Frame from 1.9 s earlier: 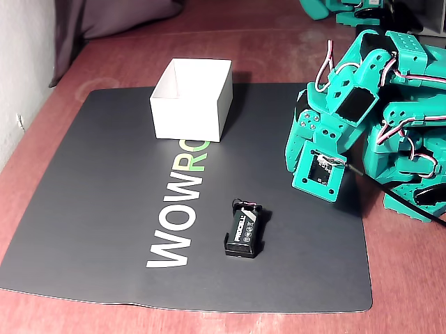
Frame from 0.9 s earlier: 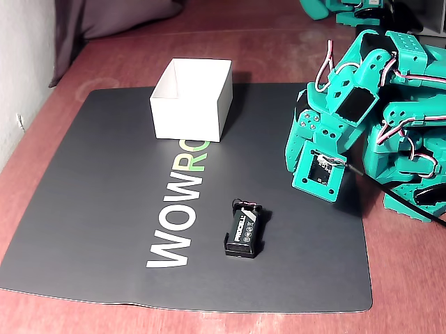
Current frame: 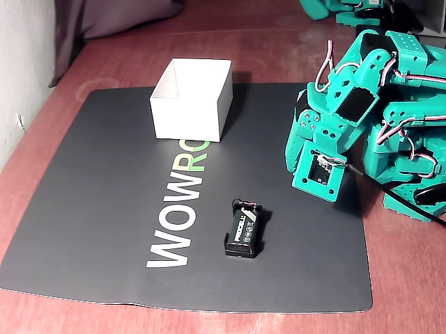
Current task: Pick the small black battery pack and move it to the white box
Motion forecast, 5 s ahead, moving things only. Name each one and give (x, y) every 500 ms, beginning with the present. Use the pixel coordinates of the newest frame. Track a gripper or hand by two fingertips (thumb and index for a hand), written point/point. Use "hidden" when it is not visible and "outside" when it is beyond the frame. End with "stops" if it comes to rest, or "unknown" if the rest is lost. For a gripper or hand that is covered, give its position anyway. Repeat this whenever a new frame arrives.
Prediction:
gripper: (281, 172)/(281, 172) (281, 172)/(281, 172) (281, 172)/(281, 172) (281, 172)/(281, 172) (281, 172)/(281, 172) (275, 170)/(275, 169) (256, 150)/(256, 150) (249, 170)/(249, 170) (267, 196)/(267, 196) (255, 201)/(255, 189) (246, 217)/(250, 205)

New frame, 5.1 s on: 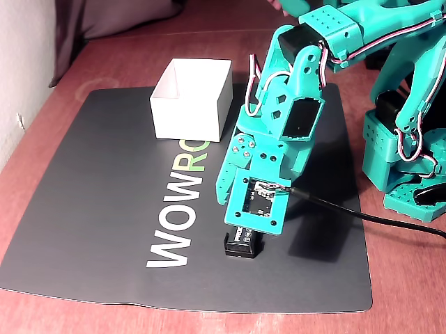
human hand: outside outside outside outside outside outside outside (249, 2)/(230, 2) (245, 3)/(226, 3) (246, 3)/(233, 5) (253, 5)/(242, 9)
gripper: (240, 218)/(244, 205) (235, 224)/(240, 210) (238, 211)/(244, 197) (238, 210)/(242, 195) (246, 212)/(250, 191) (246, 225)/(252, 204) (249, 232)/(256, 210) (257, 241)/(263, 219) (252, 245)/(256, 222) (249, 246)/(252, 224) (247, 247)/(248, 232)

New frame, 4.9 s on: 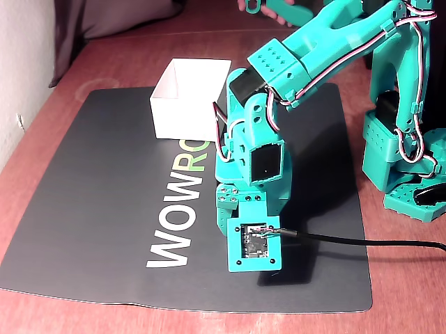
small black battery pack: hidden hidden hidden hidden (252, 228) (255, 228) (260, 228) (265, 228) (265, 226) (259, 222) (238, 192)
human hand: (252, 5)/(242, 8) (254, 6)/(245, 10) (258, 3)/(249, 8) outside outside outside outside (259, 3)/(248, 7) (261, 1)/(250, 5) (261, 1)/(252, 4) outside
gripper: (247, 247)/(248, 232) (247, 247)/(248, 233) (258, 244)/(259, 230) (255, 239)/(256, 226) (247, 229)/(247, 222) (251, 232)/(250, 220) (263, 237)/(261, 217) (263, 238)/(260, 223) (264, 237)/(261, 224) (262, 233)/(260, 220) (241, 220)/(239, 207)

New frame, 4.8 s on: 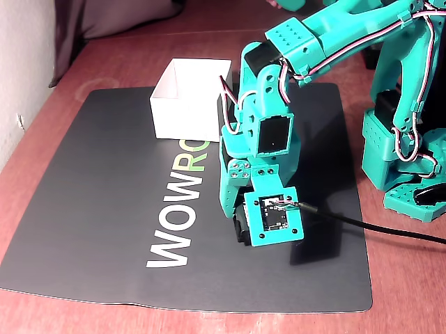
small black battery pack: (250, 218) (219, 152) (189, 87) hidden (192, 74) (191, 76) (191, 81) (192, 82) hidden hidden hidden
gripper: (247, 224)/(245, 212) (205, 190)/(205, 179) (171, 98)/(177, 90) (189, 60)/(198, 55) (186, 77)/(195, 72) (182, 88)/(191, 82) (182, 89)/(191, 82) (183, 89)/(190, 82) (183, 89)/(191, 80) (182, 88)/(195, 76) (158, 101)/(164, 84)

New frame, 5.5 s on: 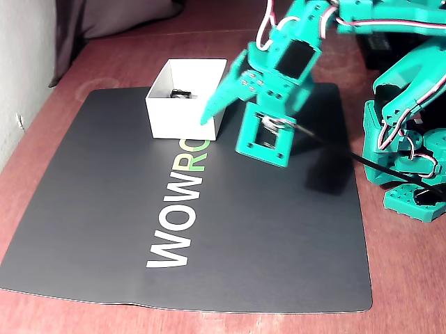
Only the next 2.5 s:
gripper: (227, 142)/(230, 124) (254, 150)/(255, 133) (259, 155)/(259, 154) (278, 171)/(278, 170) stops

